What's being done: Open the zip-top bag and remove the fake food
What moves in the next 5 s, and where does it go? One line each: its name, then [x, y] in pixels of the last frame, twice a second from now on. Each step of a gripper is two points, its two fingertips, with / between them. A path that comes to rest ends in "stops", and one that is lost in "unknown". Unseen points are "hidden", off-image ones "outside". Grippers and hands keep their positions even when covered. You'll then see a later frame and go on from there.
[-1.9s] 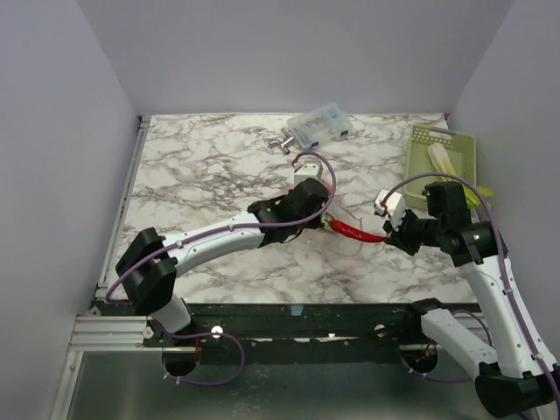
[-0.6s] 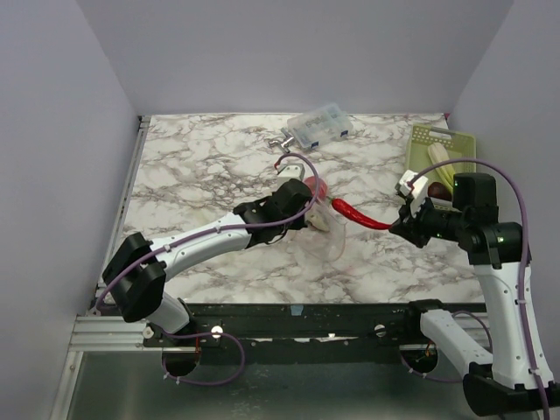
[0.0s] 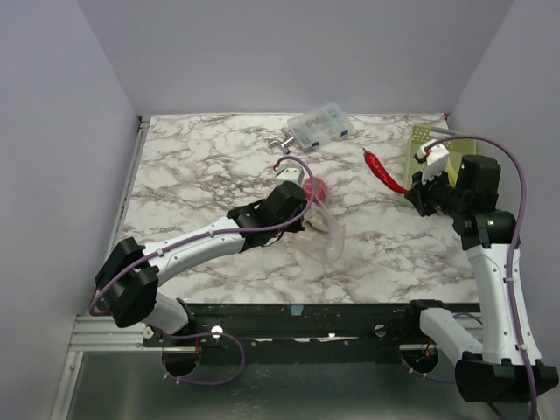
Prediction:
clear zip-top bag: [314, 221] [309, 220] [304, 222] [298, 224] [290, 228] [290, 229] [292, 230] [299, 229] [312, 227] [327, 224] [328, 223]
red chili pepper: [382, 173] [422, 157] [420, 163] [416, 169] stops
yellow oval fruit: hidden hidden hidden hidden [269, 223] [269, 225] [271, 226] hidden hidden [295, 227] [296, 226]
round red fruit: [314, 190] [314, 191] [312, 193] [310, 197] [308, 202] [305, 205] [306, 205] [308, 204] [312, 202] [321, 199] [323, 197]
grey toy fish: [311, 219] [306, 217] [302, 219] [298, 222] [294, 224] [292, 227] [296, 229] [300, 229] [309, 228] [325, 225] [324, 225]
robot's left gripper: [302, 217]/[302, 217] [296, 209]/[296, 209] [287, 212]/[287, 212] [288, 210]/[288, 210] [280, 217]/[280, 217] [279, 216]/[279, 216] [284, 220]/[284, 220] [291, 222]/[291, 222] [306, 214]/[306, 214] [329, 208]/[329, 208] [326, 211]/[326, 211]
robot's right gripper: [407, 193]/[409, 192] [434, 179]/[435, 179] [432, 185]/[433, 185] [424, 183]/[426, 183] [414, 178]/[435, 179] [404, 177]/[426, 174] [384, 194]/[398, 182] [376, 215]/[384, 197] [360, 233]/[361, 211] [354, 235]/[356, 211] [354, 231]/[356, 205]

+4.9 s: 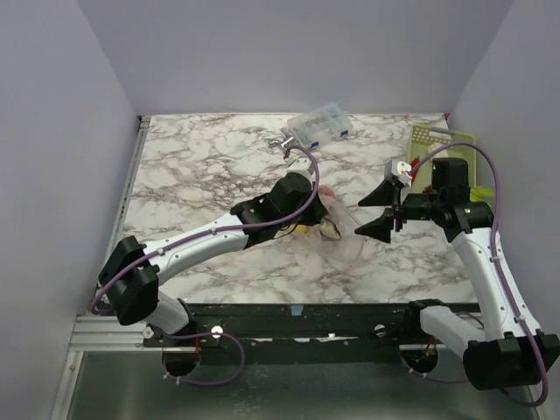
clear zip-top bag: [327, 223] [330, 220] [327, 218] [323, 216] [321, 214] stops
yellow oval fruit: [296, 226] [300, 227] [303, 228] [304, 228] [302, 227] [301, 226] [303, 226] [307, 227] [316, 229] [317, 231] [319, 233]
robot's left gripper: [326, 210]/[326, 210] [333, 207]/[333, 207] [338, 212]/[338, 212] [334, 219]/[351, 223] [278, 213]/[299, 213] [271, 220]/[290, 217] [282, 218]/[293, 216] [287, 220]/[295, 219] [294, 223]/[301, 222] [299, 223]/[305, 222] [300, 224]/[305, 223]
robot's right gripper: [355, 230]/[358, 204] [342, 237]/[344, 221] [342, 227]/[348, 216] [344, 219]/[352, 210] [344, 220]/[354, 213] [342, 225]/[350, 219] [333, 225]/[339, 220] [327, 228]/[332, 222] [326, 230]/[331, 224] [323, 234]/[330, 226] [321, 237]/[328, 230]

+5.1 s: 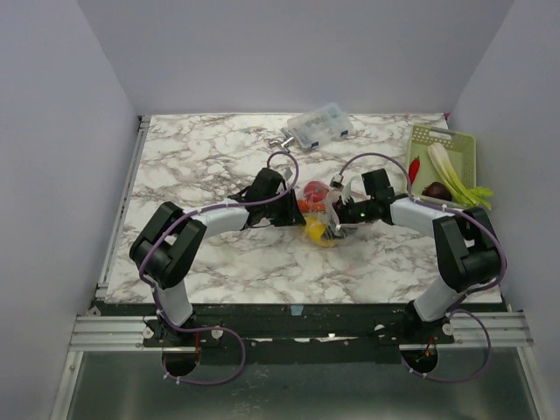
clear zip-top bag: [321, 212] [319, 211] [319, 208] [325, 212] [330, 216] [333, 219] [336, 222] [339, 224] [345, 227] [349, 230] [351, 231]
yellow oval fruit: [319, 233] [318, 228] [325, 220] [335, 222] [345, 224] [353, 226] [362, 228] [371, 231] [389, 230] [404, 229] [412, 227]
round red fruit: [316, 192] [315, 192] [313, 189] [317, 193] [320, 196] [323, 197] [326, 198] stops
orange carrot: [312, 207] [310, 204] [305, 202] [309, 206] [312, 210] [315, 212] [318, 213] stops
robot's left gripper: [300, 223]/[306, 223] [289, 227]/[301, 225] [278, 227]/[297, 226] [250, 210]/[274, 212] [253, 220]/[273, 225] [261, 227]/[279, 233] [270, 238]/[288, 248] [267, 238]/[286, 248] [258, 236]/[278, 247] [244, 227]/[267, 240] [237, 227]/[262, 240]
robot's right gripper: [322, 236]/[327, 230] [325, 233]/[331, 226] [333, 229]/[339, 219] [348, 232]/[354, 220] [356, 237]/[362, 225] [359, 245]/[363, 233] [372, 238]/[378, 225] [376, 240]/[383, 228] [396, 236]/[407, 224] [415, 244]/[427, 234] [418, 240]/[431, 230]

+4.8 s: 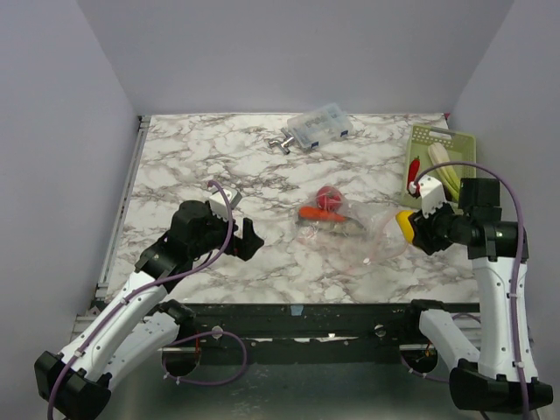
yellow oval fruit: [409, 228] [418, 225] [423, 196] [425, 176] [424, 178] [423, 179] [423, 174] stops
robot's left gripper: [239, 227]/[263, 241] [235, 226]/[260, 239] [234, 226]/[259, 239] [230, 225]/[256, 238] [229, 224]/[256, 237] [227, 223]/[254, 236] [228, 222]/[254, 235] [231, 224]/[257, 238] [232, 225]/[258, 239] [241, 228]/[264, 241] [250, 229]/[270, 238]
robot's right gripper: [417, 240]/[430, 230] [422, 241]/[437, 233] [429, 213]/[445, 207] [424, 174]/[439, 172] [419, 170]/[432, 171] [413, 169]/[434, 171] [412, 159]/[436, 158] [398, 183]/[420, 174] [390, 199]/[411, 186] [383, 222]/[399, 203] [380, 233]/[396, 208]

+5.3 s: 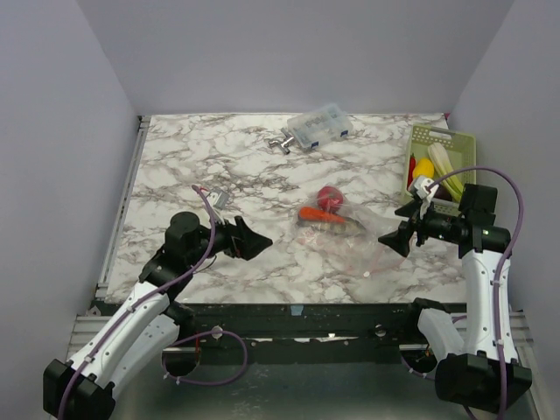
robot's left gripper: [253, 233]/[271, 240] [256, 231]/[273, 237] [259, 232]/[275, 237] [262, 232]/[278, 236] [269, 230]/[284, 230] [267, 220]/[285, 222] [275, 213]/[295, 214] stops
robot's right gripper: [379, 237]/[395, 212] [378, 243]/[392, 218] [378, 247]/[391, 220] [378, 249]/[390, 222] [383, 242]/[394, 213] [394, 256]/[405, 231] [391, 253]/[398, 232] [397, 267]/[404, 242] [394, 274]/[396, 255] [390, 264]/[392, 250] [397, 259]/[400, 240]

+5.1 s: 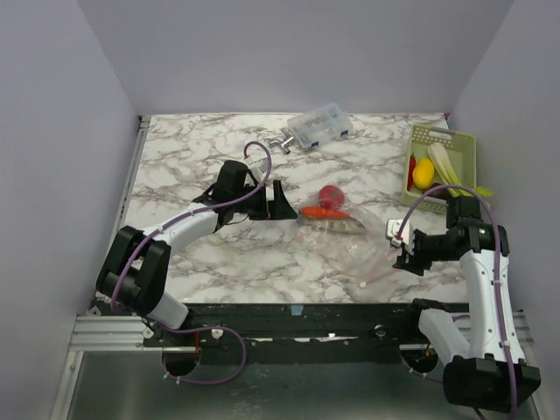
clear zip-top bag: [347, 236] [347, 238] [346, 238] [342, 230] [335, 220] [331, 215] [326, 212] [322, 210] [325, 214] [331, 222] [336, 229]
orange carrot: [324, 213] [324, 213] [324, 213] [325, 213] [325, 211] [325, 211] [322, 209] [318, 207] [319, 210] [322, 218] [324, 224]
grey toy fish: [333, 225] [333, 227] [333, 227] [333, 226] [331, 223] [328, 221] [324, 218] [321, 216] [324, 221] [330, 230] [334, 236]
robot's left gripper: [277, 215]/[297, 215] [277, 215]/[297, 215] [280, 209]/[299, 209] [283, 212]/[303, 211] [286, 217]/[306, 215] [295, 214]/[316, 212] [299, 216]/[316, 215] [300, 217]/[315, 216] [287, 220]/[308, 218] [275, 226]/[297, 225] [275, 228]/[297, 227]
robot's right gripper: [393, 265]/[394, 247] [394, 263]/[395, 258] [389, 270]/[389, 263] [376, 251]/[378, 241] [366, 239]/[368, 226] [354, 236]/[355, 218] [345, 233]/[346, 214] [342, 224]/[344, 205] [349, 220]/[350, 210] [362, 230]/[363, 219] [372, 243]/[373, 232]

